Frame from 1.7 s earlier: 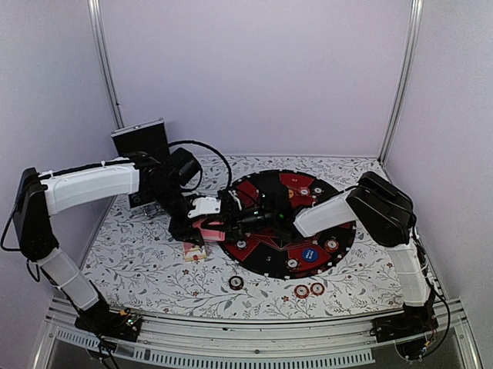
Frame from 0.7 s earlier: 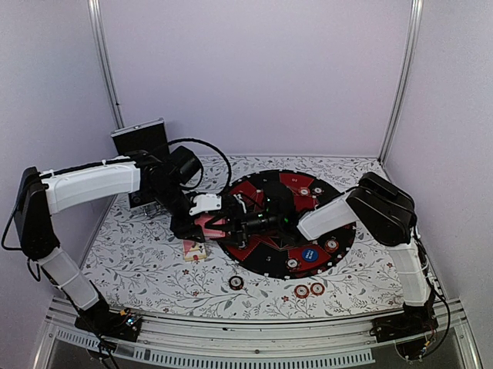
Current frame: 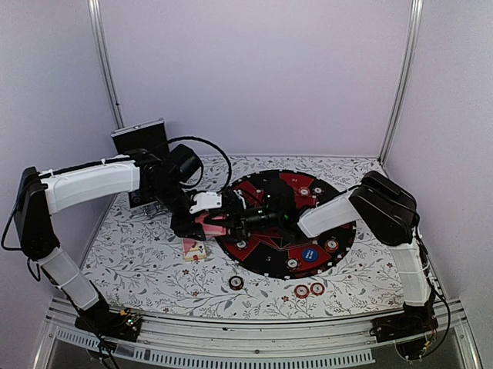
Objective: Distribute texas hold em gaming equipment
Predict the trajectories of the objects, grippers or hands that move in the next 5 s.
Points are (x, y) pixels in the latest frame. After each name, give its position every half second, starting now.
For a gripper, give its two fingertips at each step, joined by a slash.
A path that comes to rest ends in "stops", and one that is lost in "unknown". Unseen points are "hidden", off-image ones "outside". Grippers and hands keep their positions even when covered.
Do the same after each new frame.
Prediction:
red-backed playing card: (211, 223) (212, 222) (212, 221) (213, 220) (213, 218) (213, 218) (215, 218) (218, 218) (226, 216) (246, 201) (244, 198)
robot's right gripper: (207, 220)/(211, 233) (208, 222)/(212, 233) (214, 220)/(218, 230) (218, 218)/(222, 230) (210, 212)/(216, 227) (208, 220)/(212, 231) (218, 219)/(221, 228) (224, 219)/(226, 224) (232, 219)/(233, 220) (247, 206)/(247, 206) (242, 200)/(242, 200)

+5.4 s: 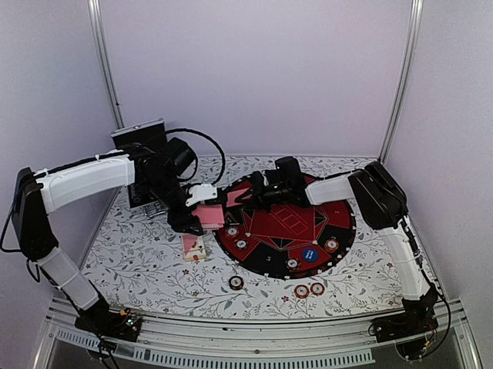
red-backed playing card: (240, 198) (240, 201) (241, 205) (241, 206) (241, 207) (240, 208) (240, 208) (240, 208) hidden hidden hidden
robot's right gripper: (238, 200)/(238, 201) (237, 204)/(238, 205) (236, 200)/(244, 210) (247, 203)/(259, 213) (245, 201)/(257, 210) (243, 202)/(253, 211) (250, 197)/(262, 211) (221, 209)/(230, 226) (209, 208)/(218, 226) (204, 212)/(211, 227) (214, 212)/(219, 223)

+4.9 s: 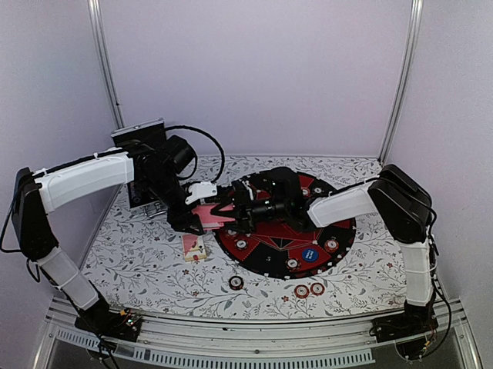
red-backed playing card: (217, 213) (221, 213) (228, 211) (249, 203) (282, 191) (306, 187) (305, 197) (305, 200) stops
robot's right gripper: (213, 212)/(219, 224) (217, 212)/(219, 218) (224, 211)/(224, 213) (244, 200)/(244, 200) (295, 180)/(295, 181) (304, 190)/(304, 191) (304, 201)/(305, 201) (301, 195)/(305, 201) (303, 195)/(309, 203) (311, 203)/(313, 206) (312, 204)/(312, 204)

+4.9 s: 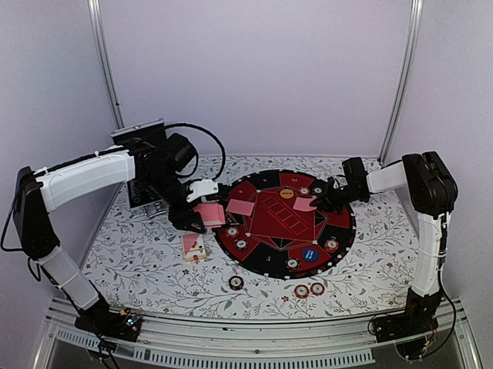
robot's right gripper: (312, 204)/(312, 205) (310, 199)/(310, 199) (306, 192)/(311, 199) (313, 195)/(323, 206) (303, 188)/(319, 202) (252, 199)/(272, 212) (227, 218)/(246, 230) (223, 216)/(240, 231) (236, 215)/(253, 230) (222, 206)/(236, 222) (210, 209)/(222, 227)

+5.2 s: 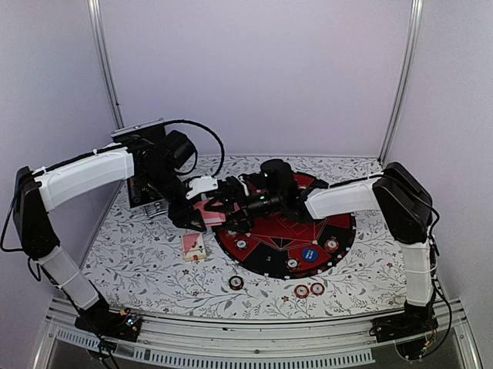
red-backed playing card: (209, 211) (209, 211) (209, 211) (210, 211) (210, 212) (211, 212) (213, 212) (218, 213) (228, 211) (247, 214) (269, 223)
robot's right gripper: (205, 209)/(217, 228) (196, 208)/(206, 227) (196, 209)/(203, 225) (201, 210)/(206, 223) (208, 209)/(212, 221) (214, 210)/(217, 219) (219, 210)/(220, 216) (224, 212)/(225, 214) (232, 210)/(233, 212) (259, 207)/(260, 208) (290, 212)/(290, 213)

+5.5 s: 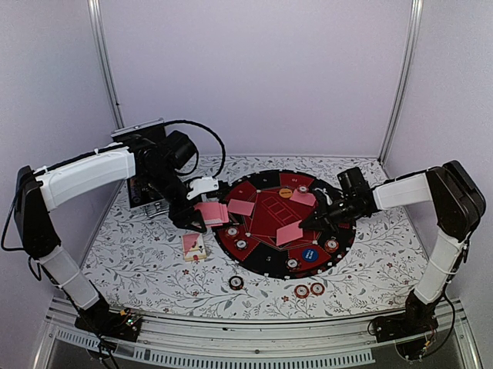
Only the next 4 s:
red-backed playing card: (290, 233) (296, 234) (303, 234) stops
robot's right gripper: (300, 226)/(301, 226) (308, 229)/(308, 230) (314, 230)/(315, 230) (315, 234)/(319, 235) (313, 220)/(325, 224) (288, 193)/(304, 206) (258, 190)/(268, 208) (226, 201)/(238, 219) (210, 204)/(222, 222)

